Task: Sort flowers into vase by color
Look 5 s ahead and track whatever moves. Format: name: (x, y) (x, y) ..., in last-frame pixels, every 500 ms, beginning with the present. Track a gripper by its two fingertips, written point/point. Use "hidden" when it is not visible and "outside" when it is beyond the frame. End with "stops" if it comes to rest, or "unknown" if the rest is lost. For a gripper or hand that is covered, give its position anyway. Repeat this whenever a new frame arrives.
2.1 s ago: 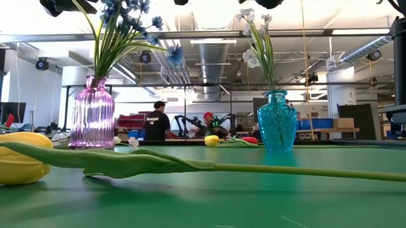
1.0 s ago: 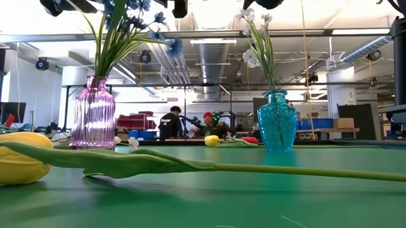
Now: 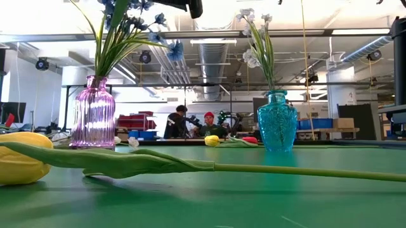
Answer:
blue flower bunch: (121, 44) (121, 44) (121, 44) (120, 46) (119, 45) (119, 45) (119, 45) (118, 46) (114, 46) stops
tulip with broad green leaves: (114, 33) (114, 33) (114, 33) (115, 34) (110, 36) (109, 37) (109, 37) (110, 38) (115, 42) stops
robot's left gripper: outside outside outside outside outside outside outside (112, 3)/outside outside outside (27, 4)/outside
robot's right gripper: outside outside outside outside/(156, 0) outside/(157, 4) outside/(157, 4) outside/(157, 6) outside/(158, 9) outside/(158, 9) outside/(168, 11) (190, 5)/(192, 20)

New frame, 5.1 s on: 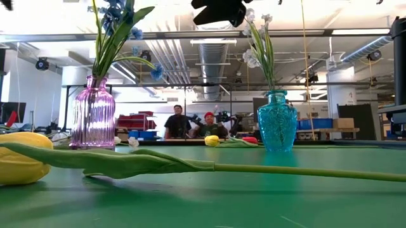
blue flower bunch: (22, 136) (22, 136) (22, 136) (22, 136) (22, 136) (14, 118) (11, 67) (8, 15) (46, 21) (89, 32) (88, 33)
robot's left gripper: (3, 11)/outside outside outside outside outside outside outside outside outside outside outside
robot's right gripper: (193, 6)/(195, 21) (195, 3)/(196, 18) (196, 2)/(197, 19) (195, 2)/(197, 19) (195, 2)/(197, 19) (196, 2)/(197, 19) (196, 3)/(197, 19) (195, 2)/(196, 18) outside/(191, 11) stops

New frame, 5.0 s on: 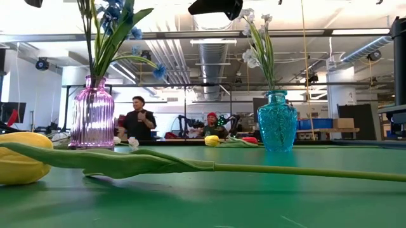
pink ribbed glass vase: (93, 119) (91, 119) (89, 119) (87, 120) (84, 120) stops
blue flower bunch: (113, 45) (112, 45) (110, 45) (108, 45) (105, 46) stops
blue flower bunch: (88, 33) (89, 35) (90, 37) (90, 39) (90, 40) (87, 39) (84, 38) (79, 37) (78, 37) (74, 37) (69, 37)
robot's left gripper: outside outside (107, 1)/(107, 1) (108, 10)/(108, 10) (107, 14)/(108, 13) (102, 24)/(108, 19) (89, 17)/(94, 10) (79, 5)/outside outside outside outside
robot's right gripper: outside/(189, 10) outside/(190, 10) outside/(189, 10) outside/(190, 10) outside/(190, 10) outside/(190, 10) outside/(190, 10) outside/(190, 11) outside/(190, 11) outside/(190, 11) outside/(206, 20)

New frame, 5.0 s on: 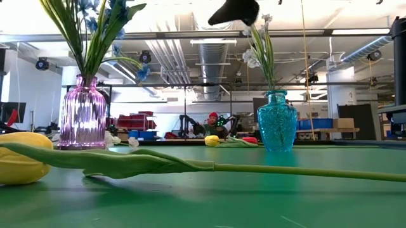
yellow tulip: (121, 163) (121, 163) (121, 163) (121, 163) (121, 163) (121, 163) (115, 133) (197, 74) (258, 40) (265, 29) (276, 32)
robot's right gripper: outside/(209, 22) (256, 20)/(253, 43) (314, 46)/(294, 74) (277, 101)/(267, 122) (189, 133)/(201, 143) (111, 173)/(136, 169) (117, 169)/(119, 169) (104, 18)/(104, 19) outside outside outside

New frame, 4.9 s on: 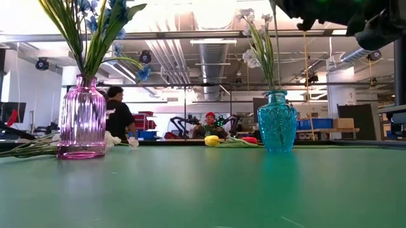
yellow tulip: (276, 32) (275, 32) (273, 33) (268, 37) (266, 40) (264, 45) (264, 50) (263, 51) (261, 53) stops
robot's right gripper: outside outside outside (258, 6)/(258, 6) (256, 11)/(256, 11) (253, 16)/(258, 21) (256, 24)/(268, 29) (274, 29)/(292, 34) outside outside outside

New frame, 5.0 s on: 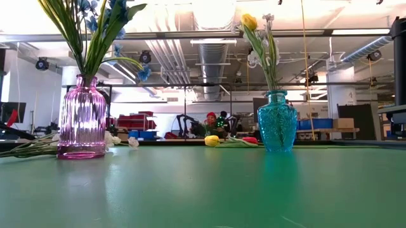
white flower bunch: (266, 56) (266, 56) (266, 56) (268, 55) (270, 54) (273, 53) (273, 53) (278, 44) stops
robot's right gripper: outside outside/(241, 3) (281, 60)/(292, 60) (300, 93)/(310, 92) (305, 112)/(313, 113) (310, 131)/(317, 132) (304, 137)/(309, 139) (284, 134)/(287, 136) (282, 134)/(285, 135) (282, 140)/(285, 140) (282, 143)/(285, 143)

